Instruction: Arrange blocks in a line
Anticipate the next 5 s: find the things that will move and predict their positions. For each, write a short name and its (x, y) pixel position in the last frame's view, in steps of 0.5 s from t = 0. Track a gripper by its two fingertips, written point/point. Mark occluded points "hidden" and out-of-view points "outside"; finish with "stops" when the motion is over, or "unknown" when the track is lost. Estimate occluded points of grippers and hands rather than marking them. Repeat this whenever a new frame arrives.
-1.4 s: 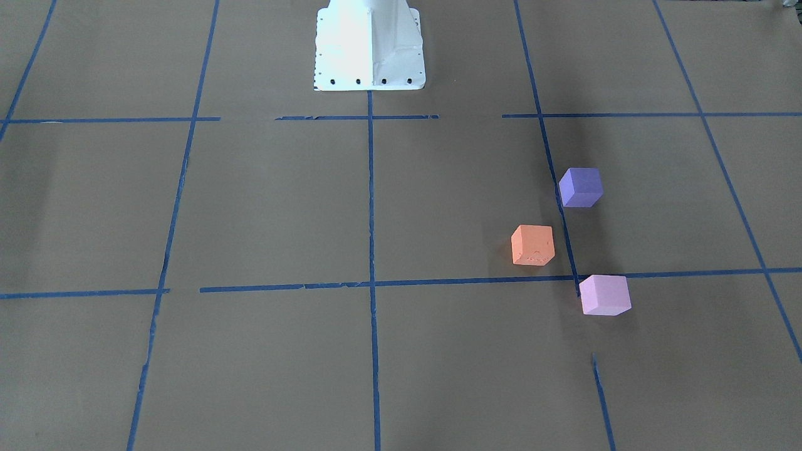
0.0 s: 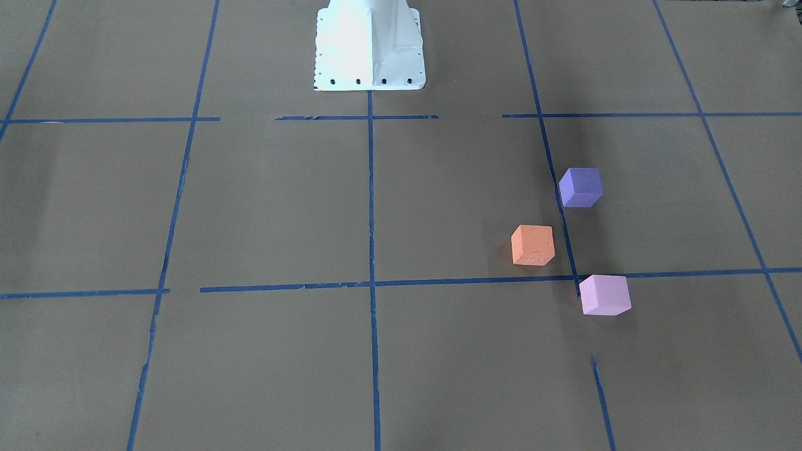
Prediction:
robot's left gripper: outside outside outside outside outside/(755, 185) (700, 206)/(651, 195) (610, 223)/(564, 212) (569, 230)/(526, 222) (558, 231)/(516, 229) (553, 233)/(512, 232) (551, 235)/(510, 233)

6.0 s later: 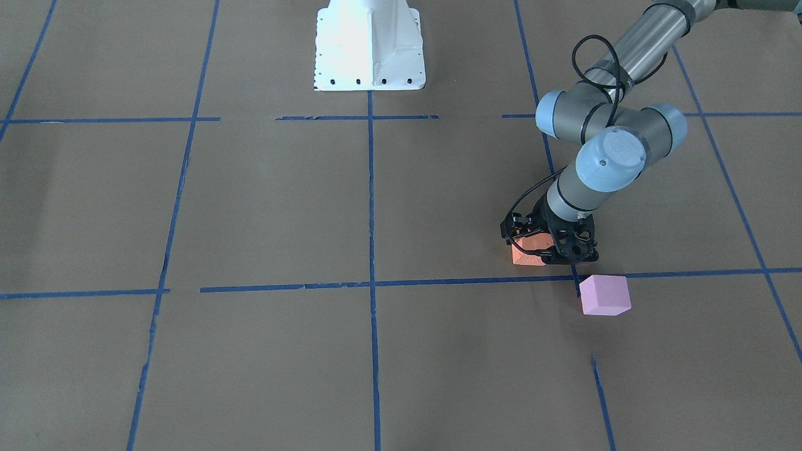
orange cube: (533, 246) (534, 247) (534, 249) (548, 247) (592, 234) (608, 233) (610, 238) (613, 244) (608, 243) (603, 242) (598, 241)
robot's left gripper: (547, 241)/(509, 240) (546, 242)/(509, 241) (541, 243)/(511, 243) (556, 248)/(526, 248) (600, 231)/(568, 231) (633, 220)/(603, 218) (634, 230)/(604, 229) (625, 241)/(595, 240) (619, 243)/(590, 241) (614, 241)/(585, 240) (607, 238)/(579, 236)

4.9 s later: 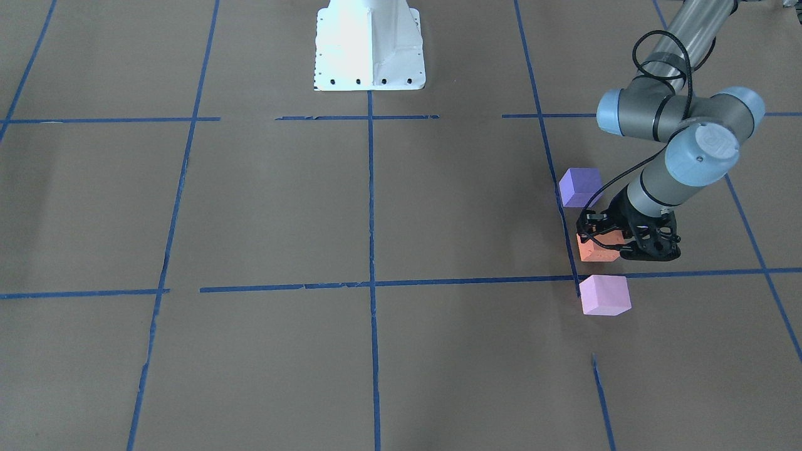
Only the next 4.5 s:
robot's left gripper: (609, 239)/(581, 237) (605, 236)/(577, 234) (608, 235)/(574, 233) (614, 234)/(572, 231) (619, 230)/(576, 227) (662, 221)/(614, 219) (792, 222)/(736, 215) outside outside outside

